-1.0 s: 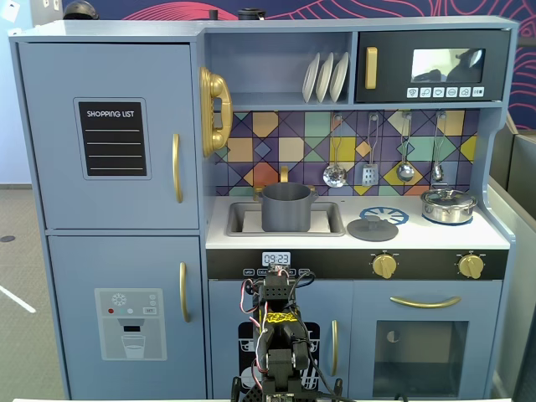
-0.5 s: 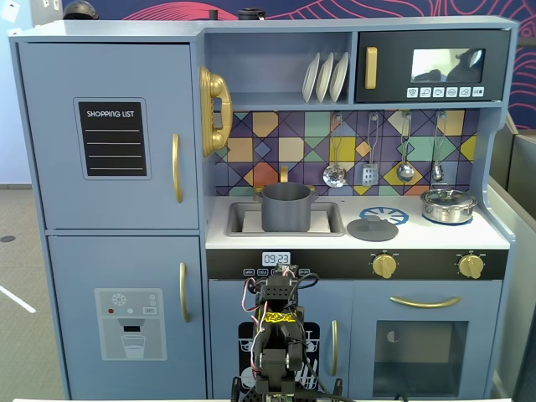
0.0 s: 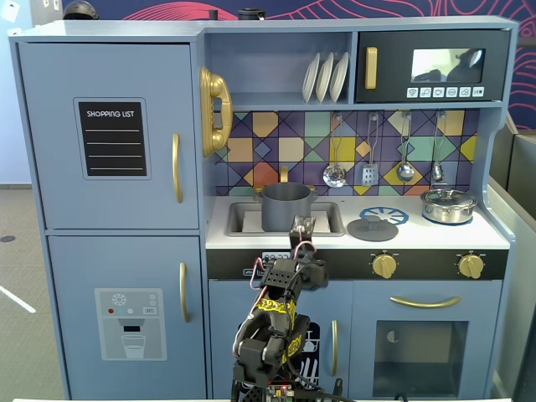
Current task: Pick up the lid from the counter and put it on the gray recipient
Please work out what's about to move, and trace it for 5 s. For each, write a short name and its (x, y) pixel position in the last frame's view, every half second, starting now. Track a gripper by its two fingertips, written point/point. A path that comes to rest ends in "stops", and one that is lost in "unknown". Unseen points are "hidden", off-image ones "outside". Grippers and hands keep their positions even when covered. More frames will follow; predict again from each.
gray round lid: (373, 229) (373, 229) (373, 229) (373, 229) (373, 229) (375, 228) (378, 224) (368, 206) (339, 183) (304, 179) (290, 182)
black robot gripper: (323, 263)/(306, 261) (354, 244)/(330, 243) (367, 238)/(346, 237) (376, 233)/(356, 232) (382, 226)/(364, 227) (385, 222)/(370, 223) (384, 218)/(372, 219) (374, 200)/(362, 201) (344, 177)/(332, 178) (308, 171)/(296, 171) (295, 173)/(283, 173)

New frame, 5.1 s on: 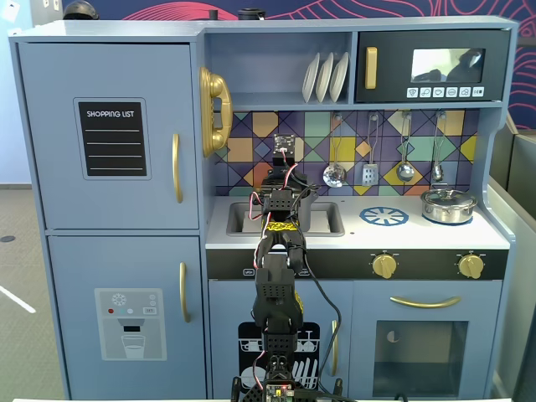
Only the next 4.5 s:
black robot gripper: (292, 173)/(281, 173) (292, 175)/(281, 175) (310, 186)/(279, 181) (312, 186)/(281, 182) (311, 185)/(282, 182) (292, 199)/(276, 198) (284, 247)/(276, 247) (285, 275)/(279, 275) (285, 280)/(279, 280) (286, 283)/(280, 283)

